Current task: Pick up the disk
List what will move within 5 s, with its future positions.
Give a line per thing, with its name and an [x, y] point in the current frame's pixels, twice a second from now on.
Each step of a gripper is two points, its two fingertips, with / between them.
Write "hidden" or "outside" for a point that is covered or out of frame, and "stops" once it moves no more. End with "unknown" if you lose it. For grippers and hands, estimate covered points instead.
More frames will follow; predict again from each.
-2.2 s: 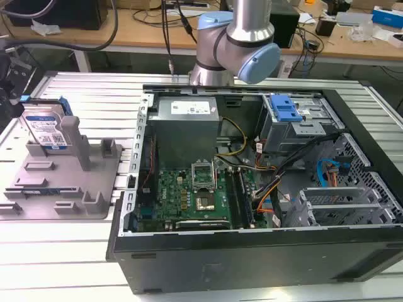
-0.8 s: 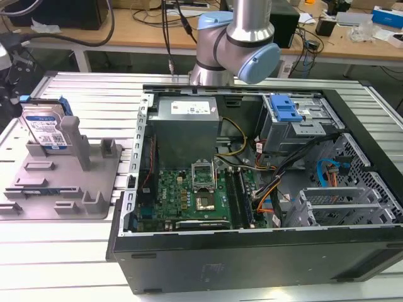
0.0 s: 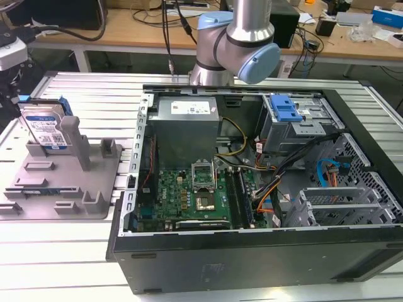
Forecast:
black two-finger gripper: [18, 116]/[0, 109] [21, 115]/[0, 112] [25, 113]/[0, 115] [28, 112]/[0, 118] [28, 111]/[0, 120] [27, 109]/[0, 123] [25, 109]/[0, 125] [23, 109]/[2, 126] [22, 109]/[4, 128] [22, 109]/[5, 128] [22, 105]/[6, 124]

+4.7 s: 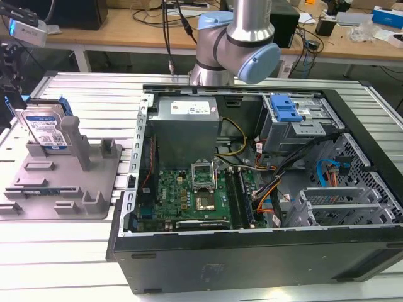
black two-finger gripper: [22, 109]/[5, 128] [22, 103]/[7, 121] [23, 98]/[8, 114] [23, 92]/[10, 108] [23, 88]/[11, 103] [23, 89]/[12, 103] [23, 89]/[12, 104] [23, 91]/[13, 105] [24, 93]/[15, 108] [25, 95]/[17, 110] [26, 97]/[18, 112]

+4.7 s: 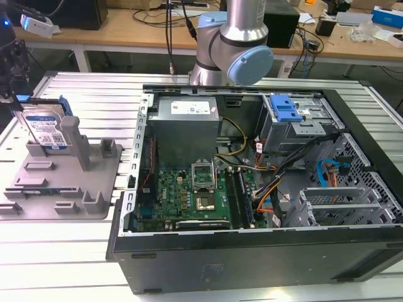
black two-finger gripper: [25, 96]/[18, 111] [26, 98]/[19, 112] [27, 100]/[20, 114] [28, 102]/[21, 115] [28, 103]/[21, 116] [28, 104]/[22, 116] [28, 104]/[22, 117] [28, 105]/[23, 117] stops

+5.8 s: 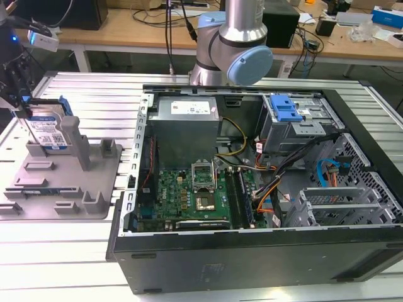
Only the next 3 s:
hard disk in blue caddy: [45, 126] [43, 121] [40, 116] [37, 109] [33, 99] [28, 86] [25, 79]
black two-finger gripper: [28, 110]/[25, 118] [25, 104]/[22, 112] [21, 98]/[18, 105] [17, 89]/[14, 96] [11, 78]/[8, 86] outside outside

